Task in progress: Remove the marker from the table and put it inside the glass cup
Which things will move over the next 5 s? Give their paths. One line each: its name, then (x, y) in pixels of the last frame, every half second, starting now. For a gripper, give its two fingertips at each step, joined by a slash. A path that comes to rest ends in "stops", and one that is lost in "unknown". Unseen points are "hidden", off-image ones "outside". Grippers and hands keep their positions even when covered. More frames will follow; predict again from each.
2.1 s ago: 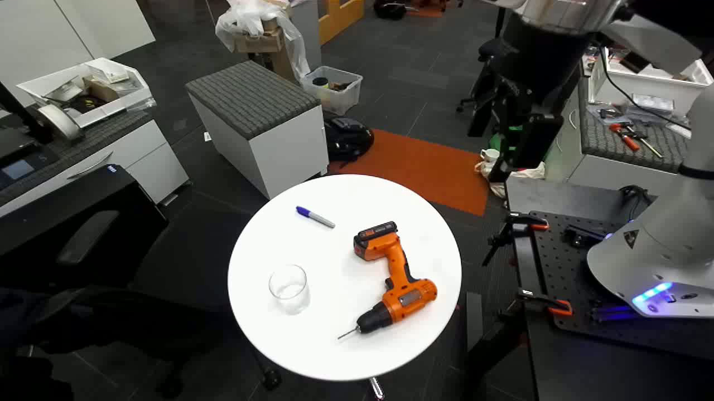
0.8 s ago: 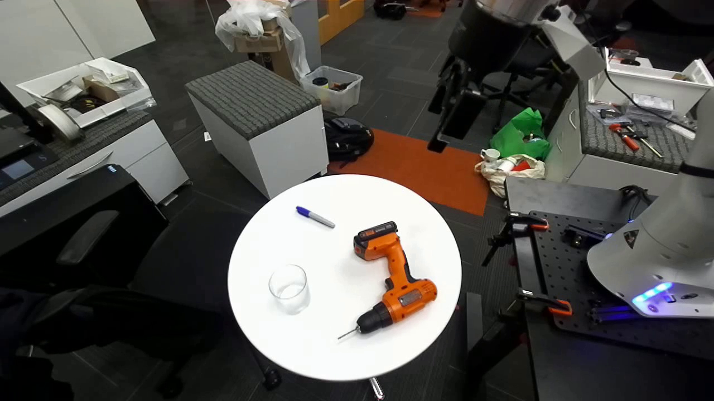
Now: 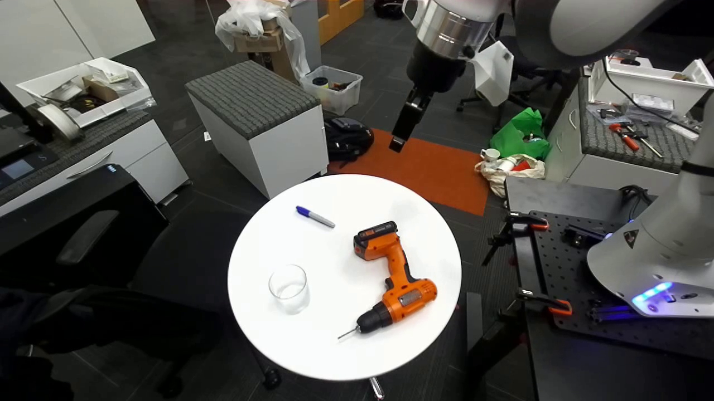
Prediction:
gripper: (407, 123)/(394, 148) (383, 137)/(368, 161) (361, 156)/(345, 180) (346, 172)/(330, 194) (340, 185)/(323, 206) (337, 189)/(320, 210) (337, 189)/(320, 209) (335, 186)/(318, 205) (333, 193)/(317, 212) (331, 201)/(315, 220) (327, 203)/(311, 221)

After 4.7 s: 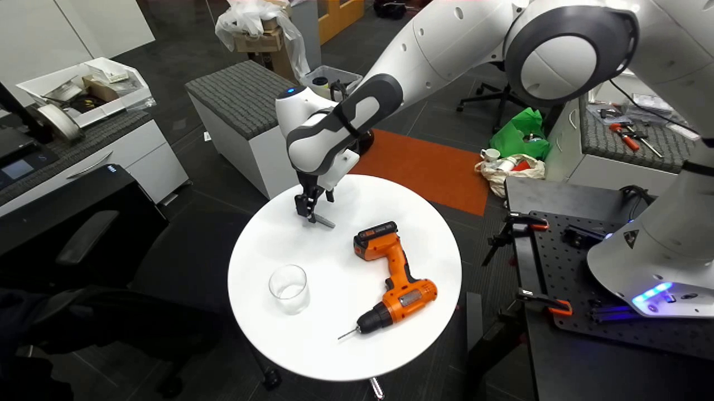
gray marker with blue cap: (316, 217) (316, 217) (315, 217) (314, 217) (308, 211) (301, 205) (295, 198) (292, 189) (297, 185) hidden hidden
gripper: (330, 202)/(313, 221) (325, 206)/(312, 221) (324, 211)/(313, 224) (318, 218)/(315, 222) (316, 217)/(313, 221) (309, 208)/(305, 213) (299, 198)/(295, 203) (295, 189)/(292, 194) (300, 183)/(297, 189) stops

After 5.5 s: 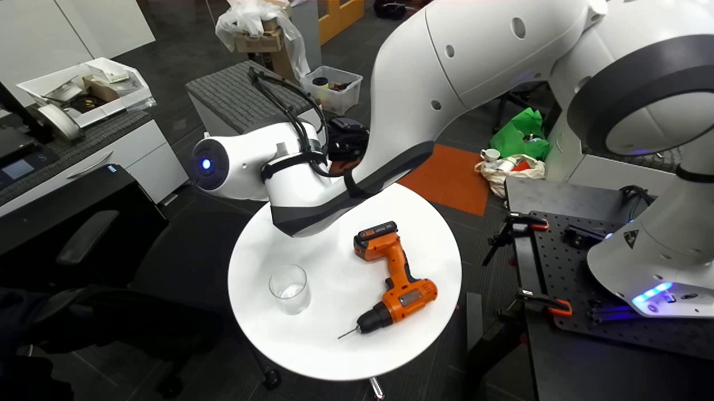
gripper: (302, 182)/(300, 189) (305, 185)/(302, 192) (300, 184)/(298, 191) (287, 184)/(284, 191) (275, 190)/(272, 197) (267, 202)/(263, 209) (258, 201)/(254, 207) (256, 209)/(252, 216) (265, 216)/(262, 223) stops

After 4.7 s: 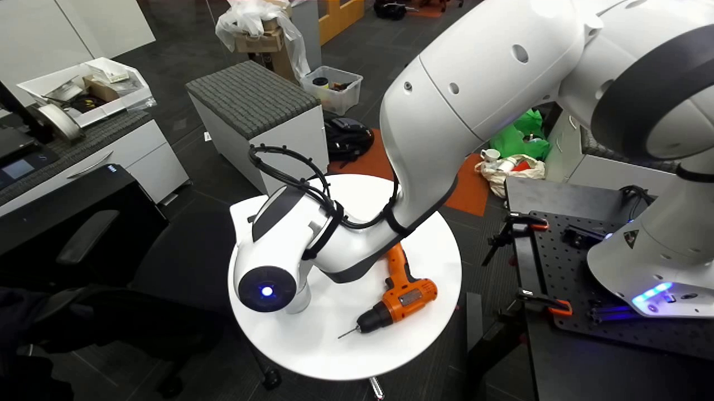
gray marker with blue cap: hidden (250, 225) (236, 241) (240, 253) (243, 265) (248, 274) (258, 282) (268, 276) (267, 272) stops
gripper: (266, 217)/(262, 223) (258, 224)/(255, 232) (245, 239)/(242, 247) (238, 251)/(234, 259) (245, 267)/(241, 275) (256, 272)/(252, 281) (264, 280)/(261, 288) (274, 273)/(270, 282) (272, 261)/(269, 269) (269, 261)/(265, 270) (269, 268)/(266, 276)

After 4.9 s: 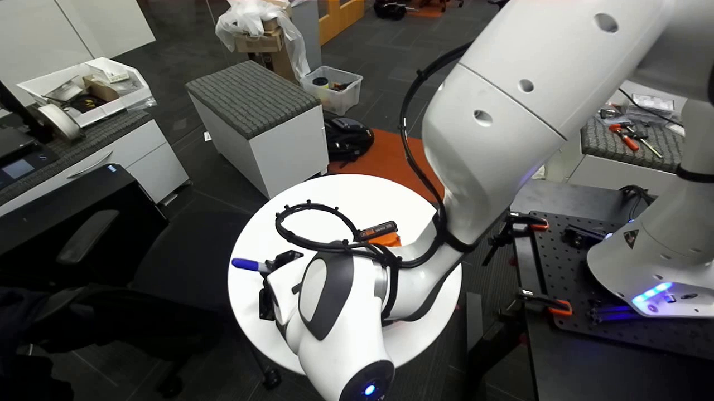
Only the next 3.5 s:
gray marker with blue cap: (264, 267) (271, 272) (277, 276) (282, 280) stops
gripper: (269, 266)/(265, 274) (272, 267)/(265, 285) (279, 258)/(262, 297) (276, 258)/(257, 299) (274, 241)/(252, 283) (273, 212)/(244, 251) (288, 178)/(255, 209) (296, 164)/(263, 188)

